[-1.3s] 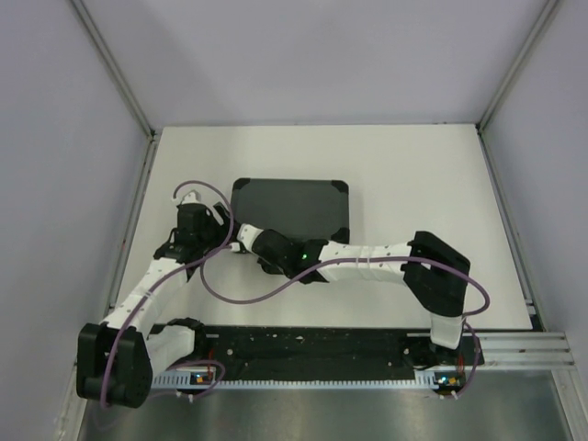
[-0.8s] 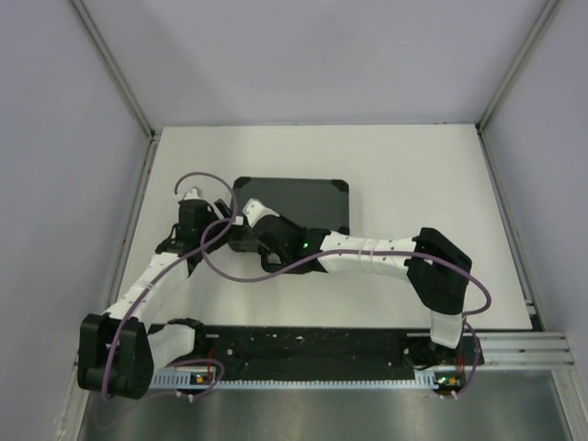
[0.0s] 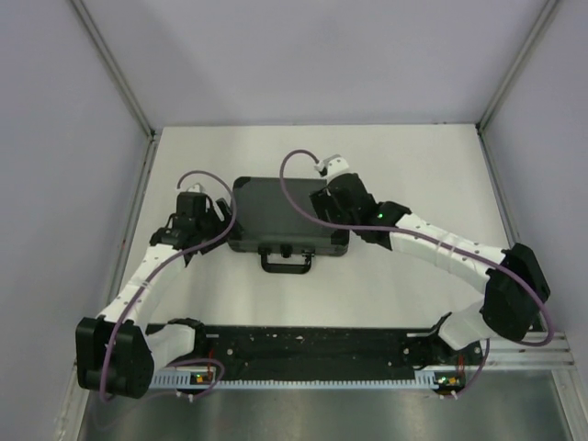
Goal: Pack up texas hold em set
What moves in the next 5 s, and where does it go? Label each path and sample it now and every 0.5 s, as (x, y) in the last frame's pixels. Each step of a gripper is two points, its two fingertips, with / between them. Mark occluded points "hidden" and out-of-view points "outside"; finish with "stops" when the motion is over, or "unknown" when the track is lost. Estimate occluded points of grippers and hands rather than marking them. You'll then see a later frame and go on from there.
dark grey poker case: (289, 216) (289, 216) (289, 216) (289, 216) (289, 216) (289, 211) (293, 205) (296, 200) stops
robot's left gripper: (221, 242)/(243, 230) (253, 256)/(269, 244) (275, 259)/(283, 254) (282, 258)/(284, 257) (284, 258)/(285, 257) (285, 252)/(285, 252) (285, 245)/(285, 245) (292, 238)/(292, 238) (290, 237)/(290, 237) (273, 234)/(274, 233) (270, 236)/(271, 235)
robot's right gripper: (321, 212)/(345, 201) (342, 215)/(369, 214) (341, 225)/(361, 227) (338, 230)/(352, 232) (338, 230)/(349, 233) (340, 227)/(349, 229) (340, 225)/(349, 227) (339, 225)/(348, 227) (337, 235)/(348, 236) (327, 182)/(350, 181) (326, 168)/(347, 162)

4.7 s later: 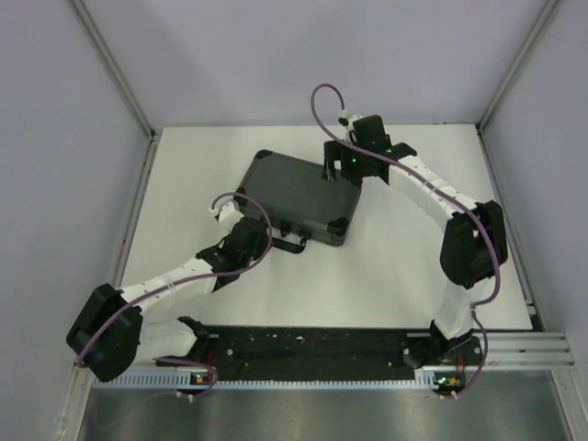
robot's left gripper: (267, 238)/(269, 238) (270, 236)/(271, 236) (273, 234)/(274, 234) (271, 241)/(271, 241) (272, 241)/(272, 241) (274, 241)/(274, 241) (275, 238)/(275, 238) (273, 235)/(273, 235) (238, 213)/(261, 204) (190, 230)/(224, 219) (179, 253)/(215, 245)
robot's right gripper: (324, 177)/(348, 173) (324, 167)/(343, 161) (325, 186)/(342, 179) (327, 193)/(344, 189) (328, 193)/(343, 190) (328, 193)/(344, 190) (328, 193)/(343, 189) (327, 191)/(343, 188) (332, 165)/(359, 164) (396, 188)/(434, 193) (420, 204)/(460, 213)

